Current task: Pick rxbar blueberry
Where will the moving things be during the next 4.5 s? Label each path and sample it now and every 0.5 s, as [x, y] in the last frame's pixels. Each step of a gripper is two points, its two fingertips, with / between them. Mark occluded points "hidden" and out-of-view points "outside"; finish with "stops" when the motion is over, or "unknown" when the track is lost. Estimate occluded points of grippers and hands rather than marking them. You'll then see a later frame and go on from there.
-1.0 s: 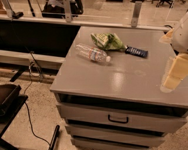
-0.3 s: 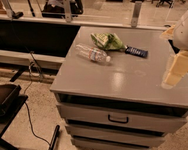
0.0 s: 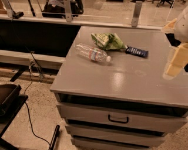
dark blue snack bar: [137, 52] [137, 52] [137, 52] [137, 52] [137, 52] [137, 52] [137, 52] [136, 52] [135, 52] [141, 46]
robot gripper: [167, 77]/[162, 30] [160, 62]/[158, 23] [147, 53]/[150, 21] [137, 53]/[143, 26] [132, 55]/[140, 31] [131, 57]/[138, 37] [130, 59]/[135, 45] [130, 57]/[133, 47] [131, 54]/[132, 47] [136, 48]/[138, 41]

